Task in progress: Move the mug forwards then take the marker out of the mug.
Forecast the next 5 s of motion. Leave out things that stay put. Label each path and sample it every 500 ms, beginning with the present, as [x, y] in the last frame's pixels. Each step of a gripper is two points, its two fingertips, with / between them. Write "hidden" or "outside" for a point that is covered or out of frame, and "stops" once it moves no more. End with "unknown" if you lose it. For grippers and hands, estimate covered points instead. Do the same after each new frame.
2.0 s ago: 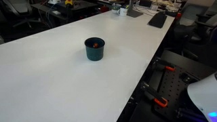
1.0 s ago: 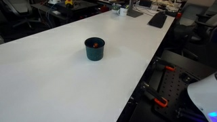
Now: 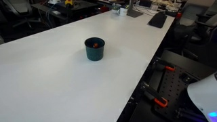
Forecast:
dark green mug: [95, 49] [95, 49] [95, 49] [95, 49] [95, 49] [95, 49] [102, 51] [111, 54] [111, 54] stops
marker with orange cap: [95, 50] [95, 50] [95, 50] [95, 50] [95, 50] [96, 51] [102, 51] [111, 52] stops
gripper: outside [77, 3]/outside [86, 14]/[65, 12] [97, 30]/[79, 31] [101, 37]/[84, 39] [103, 43]/[88, 46] [104, 51]/[97, 53] [106, 55]/[106, 55] [104, 53]/[104, 53] [93, 29]/[93, 29] [93, 23]/[90, 24]

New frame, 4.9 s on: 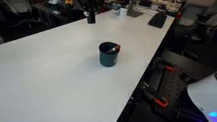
gripper: [93, 23]/[90, 23] [99, 23]/[88, 24] [117, 23]/[101, 28] [128, 26]/[122, 35] [125, 27]/[119, 36] [112, 34]/[106, 44] [109, 41]/[103, 51] [109, 44]/[105, 51] [112, 43]/[107, 50] [113, 40]/[108, 47] [115, 43]/[111, 49]

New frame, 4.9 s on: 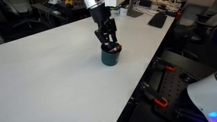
marker with orange cap: [113, 51] [114, 51] [114, 51] [114, 50] [111, 37] [105, 20] [109, 23] [112, 31] [113, 37] stops
gripper: [115, 42]/[110, 48] [117, 47]/[114, 52] [118, 51]/[117, 53] [117, 49]/[116, 51] [116, 36]/[115, 38] [109, 14]/[108, 16] [111, 18]/[109, 20] [116, 33]/[114, 34] [117, 39]/[115, 41] stops

